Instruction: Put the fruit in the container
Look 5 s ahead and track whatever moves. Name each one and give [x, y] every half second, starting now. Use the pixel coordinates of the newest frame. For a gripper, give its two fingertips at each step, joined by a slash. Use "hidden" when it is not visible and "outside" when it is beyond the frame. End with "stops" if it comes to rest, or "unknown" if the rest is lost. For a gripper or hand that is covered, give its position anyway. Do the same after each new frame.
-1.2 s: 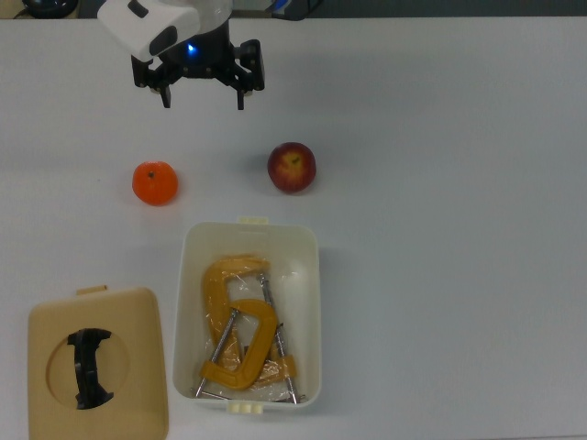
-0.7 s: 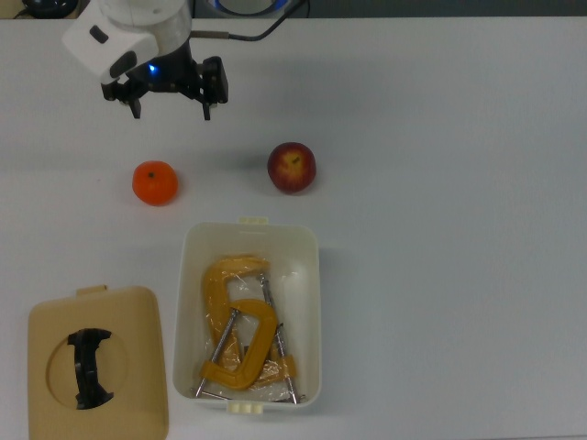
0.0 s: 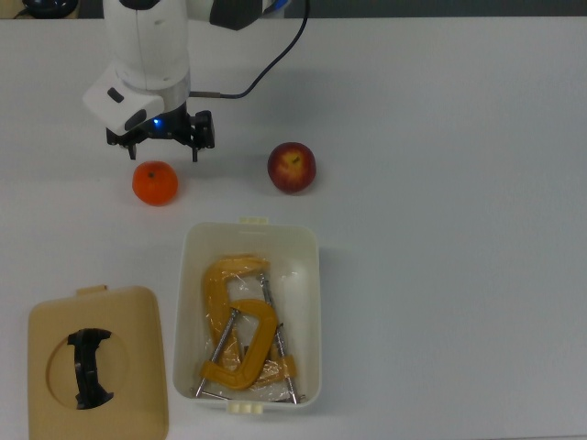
orange tangerine: [155, 183] [155, 183] [151, 184] [141, 178] [207, 219] [243, 284] stops
red apple: [292, 168] [292, 168] [292, 168] [292, 168] [292, 168] [292, 168] [292, 168] [292, 168] [289, 167] [285, 170] [267, 186]
gripper: [137, 156]/[194, 158] [123, 176]/[177, 179] [131, 185]/[174, 190] [121, 178]/[168, 187] [188, 218]/[236, 231] [218, 261]/[269, 282] [209, 222]/[267, 244] [242, 153]/[299, 159] [266, 164]/[316, 168] [262, 168]/[308, 171] [251, 171]/[306, 179]

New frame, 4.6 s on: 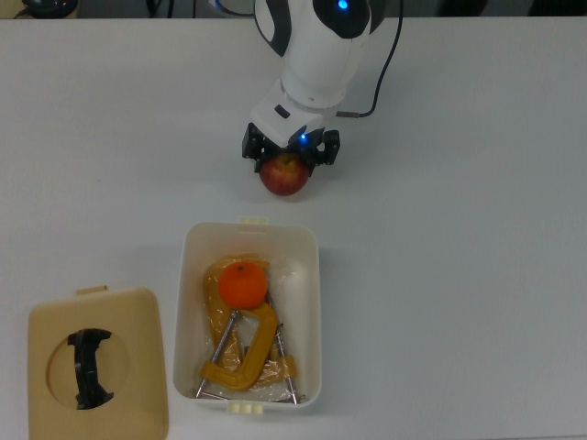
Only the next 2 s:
red apple: [284, 171] [263, 190] [252, 223] [268, 264] [288, 275]
gripper: [261, 170]/[308, 173] [242, 173]/[299, 182] [226, 233]/[281, 248] [218, 243]/[277, 262] [185, 181]/[245, 198]

